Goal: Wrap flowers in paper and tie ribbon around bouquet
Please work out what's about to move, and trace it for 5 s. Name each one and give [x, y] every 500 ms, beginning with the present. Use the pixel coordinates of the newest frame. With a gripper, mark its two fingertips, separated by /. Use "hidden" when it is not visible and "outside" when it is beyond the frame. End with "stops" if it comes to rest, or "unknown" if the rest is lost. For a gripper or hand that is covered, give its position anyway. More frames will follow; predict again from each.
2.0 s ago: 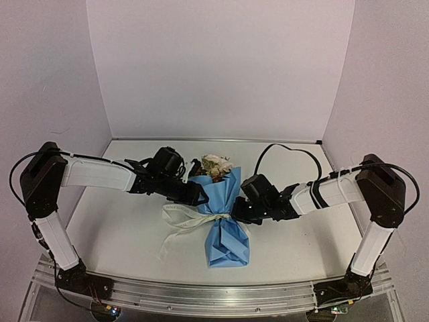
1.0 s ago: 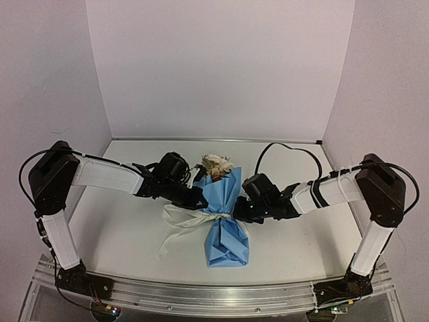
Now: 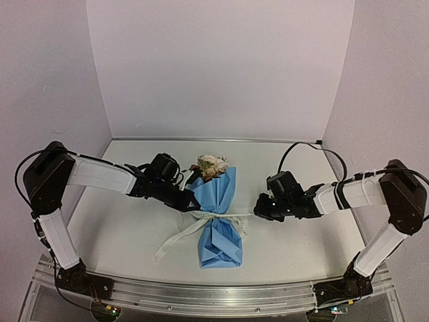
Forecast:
bouquet in blue paper: [216, 211] [215, 211] [213, 211] [213, 211] [213, 211] [213, 211] [210, 211] stops
cream printed ribbon: [201, 225] [201, 225] [200, 225] [202, 226] [202, 226] [201, 226] [197, 226] [193, 226] [192, 226] [192, 225] [194, 222]
robot's left gripper: [199, 208]/[199, 208] [197, 206]/[198, 206] [190, 200]/[201, 203] [168, 197]/[181, 198] [166, 204]/[179, 206] [168, 205]/[180, 207] [167, 208]/[179, 210] [167, 210]/[179, 212] [165, 212]/[178, 214] [174, 212]/[179, 213] [172, 202]/[173, 202]
robot's right gripper: [256, 209]/[256, 209] [265, 209]/[265, 209] [253, 202]/[258, 203] [254, 228]/[269, 224] [268, 227]/[291, 223] [244, 249]/[256, 234] [234, 247]/[243, 229] [229, 247]/[234, 234] [226, 242]/[229, 236] [229, 236]/[229, 236] [244, 223]/[244, 223]

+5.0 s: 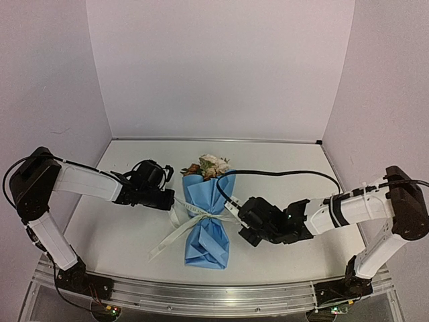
bouquet in blue paper: [208, 211] [218, 211] [217, 212] [211, 214] stops
robot's left gripper: [172, 202]/[172, 202] [164, 207]/[164, 207] [163, 205]/[163, 205] [154, 204]/[154, 204] [149, 204]/[149, 204] [147, 205]/[147, 205] [151, 204]/[156, 203] [148, 193]/[163, 191] [149, 187]/[166, 183] [147, 184]/[166, 180] [137, 171]/[157, 166]
robot's right gripper: [246, 222]/[246, 222] [267, 228]/[267, 228] [264, 235]/[264, 235] [257, 240]/[257, 240] [254, 240]/[254, 240] [254, 241]/[254, 241] [252, 247]/[259, 244] [247, 240]/[267, 232] [240, 231]/[260, 230] [243, 228]/[268, 229] [268, 212]/[294, 211]

